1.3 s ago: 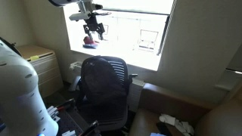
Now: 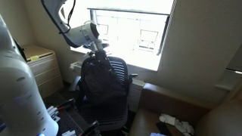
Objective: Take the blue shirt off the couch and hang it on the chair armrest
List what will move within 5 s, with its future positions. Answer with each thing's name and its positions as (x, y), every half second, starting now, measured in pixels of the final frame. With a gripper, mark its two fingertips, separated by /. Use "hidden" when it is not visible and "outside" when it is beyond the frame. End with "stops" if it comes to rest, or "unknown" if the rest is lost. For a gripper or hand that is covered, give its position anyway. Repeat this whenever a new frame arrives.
gripper: (111, 74)/(106, 74) (115, 68)/(110, 70) (137, 85)/(134, 87) (145, 90)/(140, 90) (158, 120)/(149, 112) (156, 124)/(147, 115) (139, 121)/(132, 112) (142, 119)/(135, 111) outside outside outside

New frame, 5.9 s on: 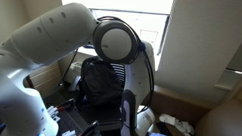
blue shirt: (159, 134) (159, 134) (161, 134) (164, 119) (147, 100) (126, 81) (104, 61) (96, 65) (91, 72) (85, 78) (78, 79)
gripper: outside outside outside (164, 94)/(164, 94) (152, 52)/(152, 52) (119, 33)/(119, 33) (103, 36)/(102, 36) (93, 43)/(92, 43) (80, 60)/(79, 59) (72, 60)/(71, 60) (58, 58)/(57, 57)

